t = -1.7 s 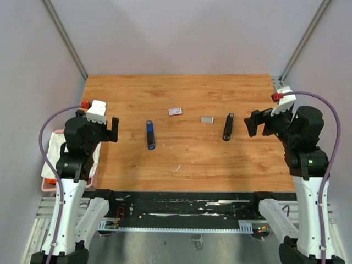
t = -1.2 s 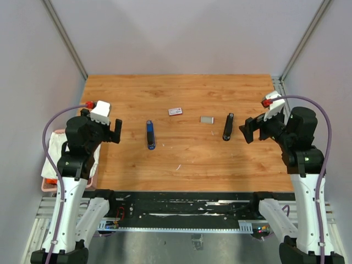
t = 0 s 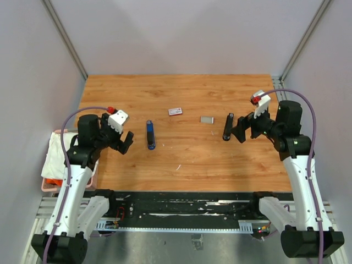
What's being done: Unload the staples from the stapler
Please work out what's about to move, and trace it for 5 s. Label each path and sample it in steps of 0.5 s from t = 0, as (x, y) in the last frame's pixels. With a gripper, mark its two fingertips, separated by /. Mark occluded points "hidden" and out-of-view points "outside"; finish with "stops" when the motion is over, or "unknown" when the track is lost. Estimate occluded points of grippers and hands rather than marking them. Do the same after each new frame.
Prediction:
robot's left gripper: (117, 129)/(133, 141) (117, 128)/(132, 141) (122, 128)/(136, 139) (125, 129)/(139, 141) (131, 129)/(144, 141) (135, 129)/(148, 142) (128, 128)/(141, 139) (134, 126)/(147, 137) (147, 128)/(159, 141) (147, 118)/(158, 133) (149, 114)/(157, 130)
robot's right gripper: (230, 130)/(247, 118) (230, 132)/(246, 120) (230, 132)/(246, 121) (230, 132)/(246, 121) (230, 132)/(245, 121) (227, 134)/(242, 122) stops

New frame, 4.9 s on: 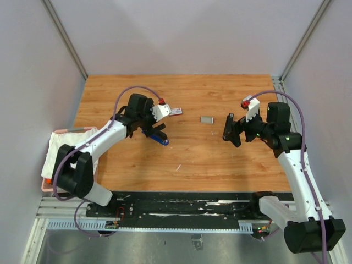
blue stapler: (156, 137) (156, 137) (156, 137) (156, 137) (159, 135) (162, 134) (164, 137) (165, 140) (165, 141) (167, 139) (169, 139)
robot's left gripper: (148, 112)/(156, 129) (157, 123)/(158, 140) (157, 127)/(158, 141) (158, 132)/(158, 137) (158, 133)/(159, 137) (160, 128)/(161, 132) (161, 134)/(162, 138) (164, 137)/(165, 142) (163, 137)/(164, 142) (163, 135)/(164, 140) (162, 138)/(163, 142)
robot's right gripper: (226, 136)/(241, 125) (226, 137)/(241, 125) (226, 137)/(241, 125) (226, 137)/(241, 125) (225, 138)/(239, 126) (214, 146)/(223, 130) (191, 148)/(195, 130) (177, 145)/(181, 137) (175, 141)/(178, 138) (176, 139)/(178, 137) (177, 136)/(177, 136)

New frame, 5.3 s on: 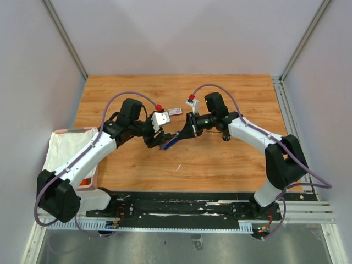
blue stapler: (171, 140) (171, 140) (173, 139) (174, 137) (173, 134) (171, 134) (169, 134) (168, 136) (167, 138) (157, 136) (154, 138)
robot's left gripper: (162, 130)/(166, 142) (167, 127)/(172, 144) (171, 130)/(174, 142) (172, 133)/(173, 137) (168, 131)/(169, 135) (163, 129)/(165, 133) (159, 129)/(161, 133) (158, 131)/(160, 135) (156, 136)/(157, 140) (153, 135)/(155, 139) (152, 135)/(154, 139)
robot's right gripper: (178, 138)/(178, 138) (179, 137)/(180, 136) (179, 137)/(180, 137) (181, 135)/(181, 135) (184, 132)/(185, 132) (187, 130)/(187, 130) (187, 130)/(187, 130) (186, 132)/(187, 132) (186, 134)/(187, 134) (186, 135)/(189, 136) (185, 125)/(191, 127)

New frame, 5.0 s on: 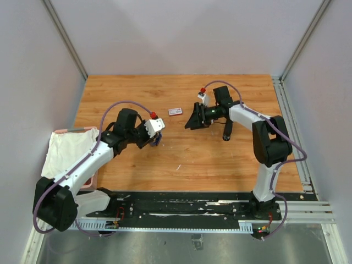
blue stapler: (154, 138) (158, 136) (160, 138) (161, 138) (166, 137) (168, 137) (166, 136) (162, 134) (161, 133) (160, 133) (158, 127)
robot's left gripper: (152, 135)/(154, 139) (157, 135)/(159, 139) (159, 135)/(160, 139) (159, 134)/(160, 138) (160, 134)/(161, 138) (160, 134)/(161, 138) (158, 132)/(160, 136) (155, 129)/(156, 133) (154, 126)/(156, 130) (154, 125)/(156, 129) (154, 117)/(156, 121)
robot's right gripper: (185, 127)/(190, 129) (173, 123)/(181, 122) (167, 129)/(176, 129) (167, 133)/(177, 133) (177, 133)/(189, 131) (183, 132)/(193, 133) (184, 132)/(192, 135) (184, 131)/(188, 136) (184, 125)/(188, 129) (184, 123)/(189, 123) (187, 128)/(193, 119)

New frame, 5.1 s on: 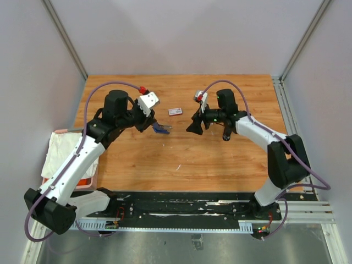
blue stapler: (157, 126) (161, 126) (164, 127) (165, 126) (165, 125) (164, 124) (165, 125) (168, 126) (171, 124) (171, 128) (169, 130)
robot's left gripper: (154, 116)/(156, 119) (155, 112)/(158, 115) (156, 112)/(160, 115) (158, 111)/(162, 113) (157, 111)/(160, 113) (156, 110)/(160, 112) (151, 106)/(160, 111) (131, 95)/(148, 102) (127, 94)/(144, 101) (128, 97)/(145, 104) (128, 97)/(145, 105)
robot's right gripper: (187, 129)/(191, 119) (176, 133)/(181, 120) (171, 138)/(174, 122) (166, 140)/(169, 125) (166, 136)/(168, 127) (165, 131)/(167, 125) (165, 132)/(167, 126) (166, 133)/(168, 127) (167, 129)/(170, 125) (167, 133)/(169, 130) (167, 135)/(169, 132)

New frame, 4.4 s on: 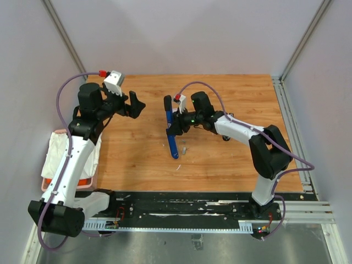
blue stapler: (171, 128) (170, 130) (168, 132) (167, 134) (167, 134) (166, 135) (162, 136) (164, 135) stops
robot's left gripper: (128, 97)/(145, 104) (128, 97)/(145, 105) (129, 98)/(145, 105) (129, 99)/(146, 106) (130, 100)/(146, 107) (130, 100)/(146, 107) (130, 100)/(146, 107) (135, 105)/(150, 112) (141, 110)/(152, 114) (144, 115)/(153, 118) (146, 117)/(151, 119)
robot's right gripper: (167, 133)/(169, 130) (167, 135)/(169, 132) (165, 135)/(168, 132) (163, 138)/(165, 136) (163, 138)/(165, 137) (167, 134)/(169, 131) (160, 140)/(162, 135) stops

